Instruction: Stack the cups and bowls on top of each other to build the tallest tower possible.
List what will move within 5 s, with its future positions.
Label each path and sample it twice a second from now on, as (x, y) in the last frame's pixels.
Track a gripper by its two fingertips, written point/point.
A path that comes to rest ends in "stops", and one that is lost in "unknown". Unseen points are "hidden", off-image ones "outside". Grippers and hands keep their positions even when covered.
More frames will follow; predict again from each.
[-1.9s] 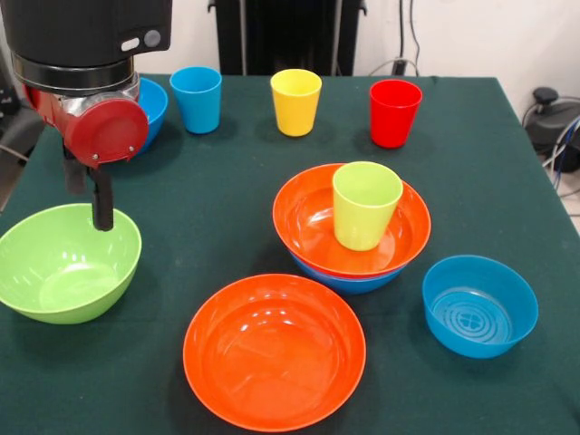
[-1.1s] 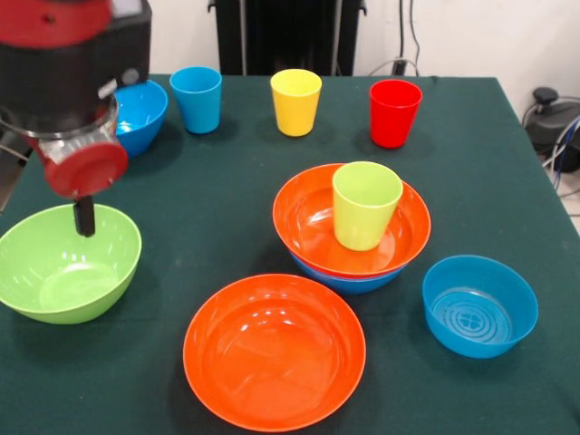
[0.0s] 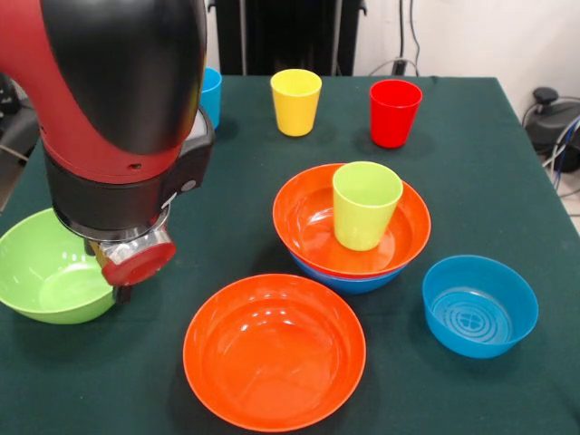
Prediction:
robot gripper: (121, 301)/(92, 253) (91, 297)/(63, 245) (60, 294)/(45, 239) (63, 310)/(51, 255) (55, 327)/(44, 270) (71, 339)/(55, 282) (114, 356)/(91, 298) (122, 360)/(98, 304) (118, 359)/(96, 304) (117, 362)/(97, 306) (121, 365)/(101, 310)

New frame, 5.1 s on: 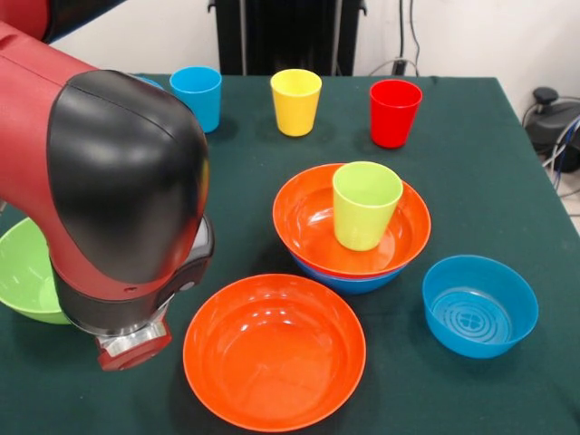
robot gripper: (121, 366)/(101, 311) (117, 370)/(96, 313) (107, 365)/(86, 308) (101, 357)/(79, 298) (114, 348)/(89, 290) (131, 335)/(104, 281) (133, 330)/(106, 278) (125, 327)/(99, 278) (113, 324)/(90, 276) (110, 319)/(90, 278) (101, 305)/(93, 287)

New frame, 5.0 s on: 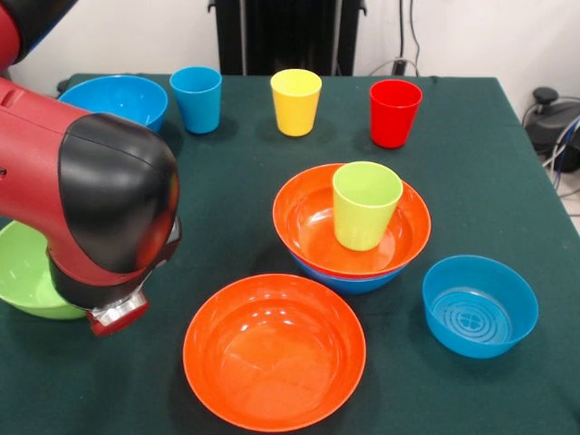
green bowl: (64, 259) (63, 256) (63, 256) (57, 271) (50, 262) (55, 248) (75, 236) (120, 212) (154, 169) (165, 144) (242, 140)
robot gripper: (101, 305)/(93, 287) (100, 300)/(95, 290) (97, 300)/(92, 289) (92, 322)/(87, 309) (84, 319)/(80, 304) (90, 309)/(87, 293) (117, 300)/(115, 283) (172, 282)/(168, 260) (210, 248)/(204, 217) (227, 224)/(218, 184) (310, 216)/(299, 171)

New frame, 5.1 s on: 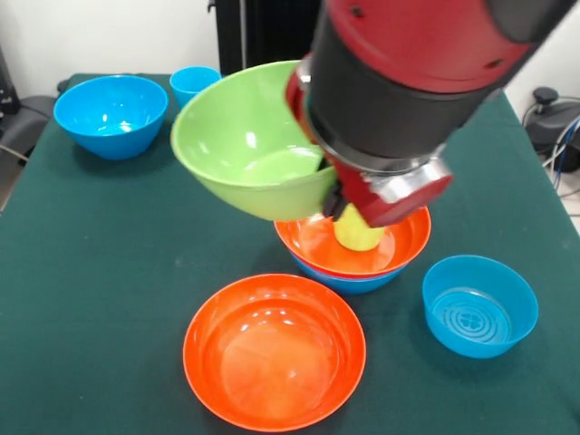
green bowl: (261, 140) (304, 137) (296, 135) (314, 132) (338, 129) (360, 123) (369, 118) (375, 125) (385, 145) (379, 148) (370, 143)
robot gripper: (330, 216)/(318, 169) (361, 213)/(352, 168) (345, 214)/(341, 171) (360, 211)/(357, 169) (379, 206)/(380, 163) (391, 198)/(398, 154) (394, 192)/(403, 148) (397, 198)/(408, 156) (404, 216)/(416, 175) (396, 217)/(408, 177) (387, 212)/(399, 172)

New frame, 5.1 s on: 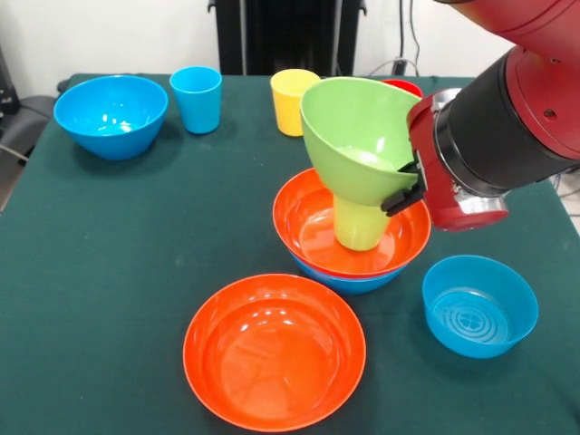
green bowl: (369, 142) (376, 131) (382, 127) (380, 128) (372, 124) (362, 120) (359, 143) (351, 155) (347, 152) (340, 150) (326, 153)
robot gripper: (385, 211)/(397, 171) (395, 199)/(405, 160) (403, 194)/(412, 156) (401, 195)/(411, 156) (392, 191)/(402, 150) (382, 186)/(393, 145) (382, 207)/(391, 166) (377, 220)/(382, 185) (373, 218)/(377, 183) (371, 220)/(369, 178) (371, 230)/(356, 175)

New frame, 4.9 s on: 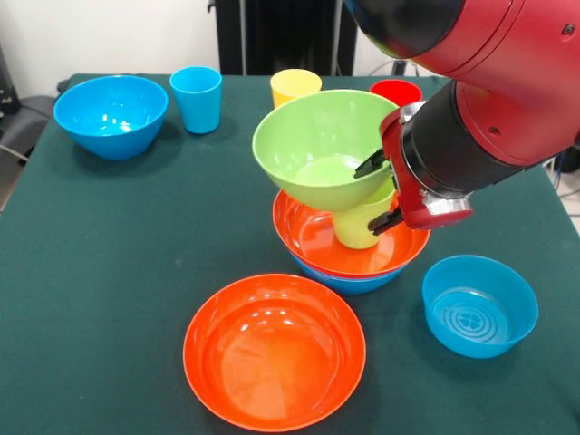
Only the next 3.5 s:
green bowl: (328, 150) (316, 165) (317, 166) (330, 160) (347, 140) (352, 139) (376, 136) (419, 115)
robot gripper: (371, 229)/(355, 174) (372, 231)/(358, 179) (372, 233)/(359, 181) (372, 220)/(371, 180) (368, 207)/(391, 166) (376, 205)/(398, 164) (401, 200)/(420, 159) (447, 180)/(461, 138)

